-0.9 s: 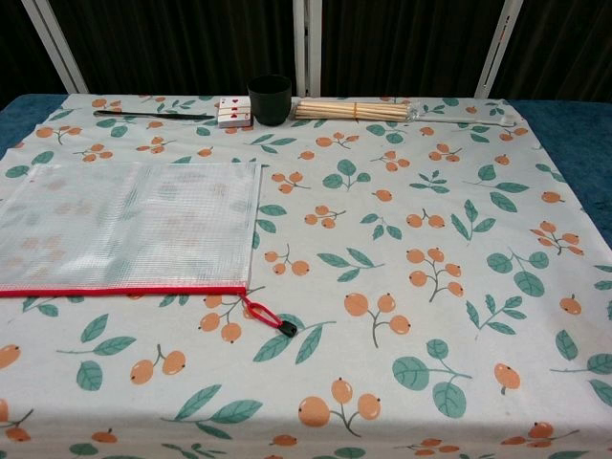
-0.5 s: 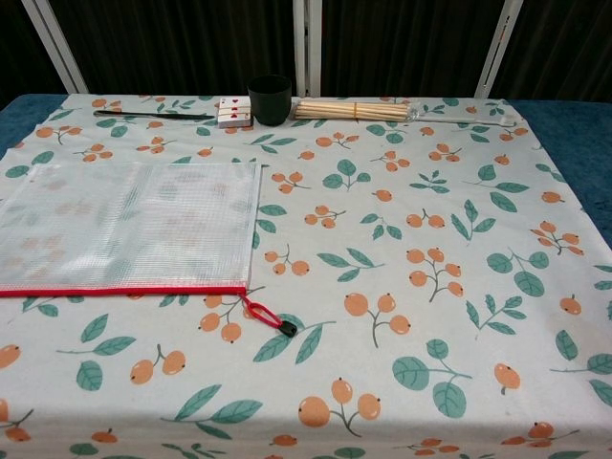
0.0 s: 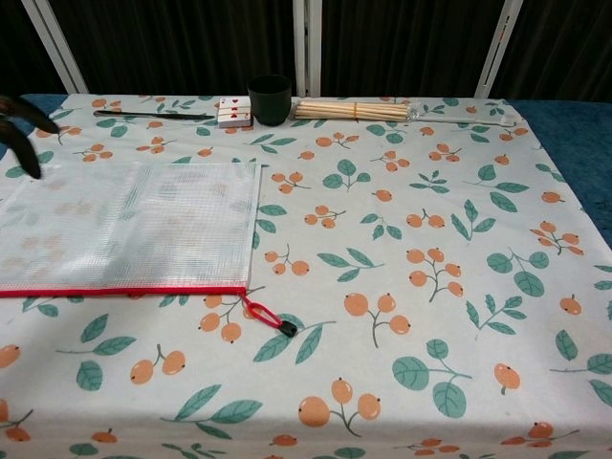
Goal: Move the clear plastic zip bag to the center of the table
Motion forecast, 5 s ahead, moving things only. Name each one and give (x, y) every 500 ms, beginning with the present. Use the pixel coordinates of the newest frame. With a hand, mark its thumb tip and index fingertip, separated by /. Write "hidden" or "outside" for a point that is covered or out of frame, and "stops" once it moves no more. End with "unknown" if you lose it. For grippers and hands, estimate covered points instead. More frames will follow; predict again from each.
clear plastic zip bag with red zipper: (124, 226) (124, 226) (124, 226) (124, 226) (124, 225) (126, 222) (130, 208) (149, 193) (149, 191) (147, 188) (164, 157)
left robot hand: (0, 220)/(38, 178) (161, 280)/(195, 246) (236, 317)/(261, 291) (251, 321)/(264, 306) (260, 311)/(264, 303) (255, 257)/(256, 250) (220, 105)/(222, 95) (204, 54)/(203, 42) (187, 50)/(188, 37) (179, 41)/(181, 30) (148, 18)/(150, 7)
right robot hand: outside outside outside outside outside outside outside (394, 90)/(368, 0) (250, 107)/(207, 11) (223, 112)/(191, 17) (185, 52)/(176, 20)

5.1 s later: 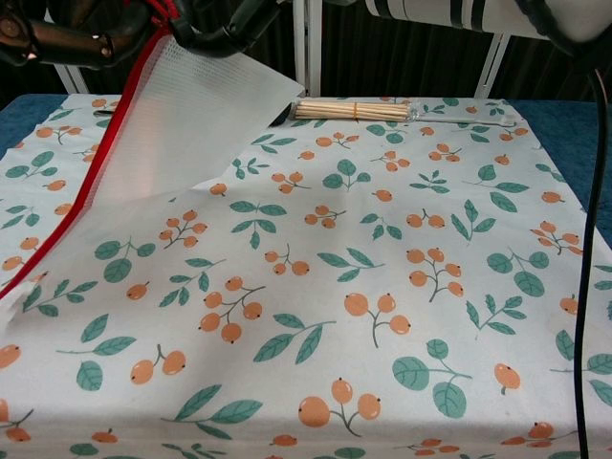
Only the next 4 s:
clear plastic zip bag with red zipper: (167, 151) (214, 118) (234, 103) (265, 98) (295, 109) (298, 118) (306, 200) (324, 221) (326, 226)
left robot hand: (142, 13)/(143, 2) (108, 8)/(111, 0) (121, 27)/(117, 15) (141, 126)/(136, 116) (121, 197)/(119, 187) (102, 213)/(100, 204) (66, 226)/(72, 164) outside outside
right robot hand: (178, 40)/(173, 21) (199, 0)/(193, 0) (229, 0)/(222, 0) (273, 0)/(265, 0) (318, 0)/(306, 0) (320, 1)/(311, 0) (361, 133)/(346, 121) (483, 246)/(405, 171) (577, 184)/(519, 91)

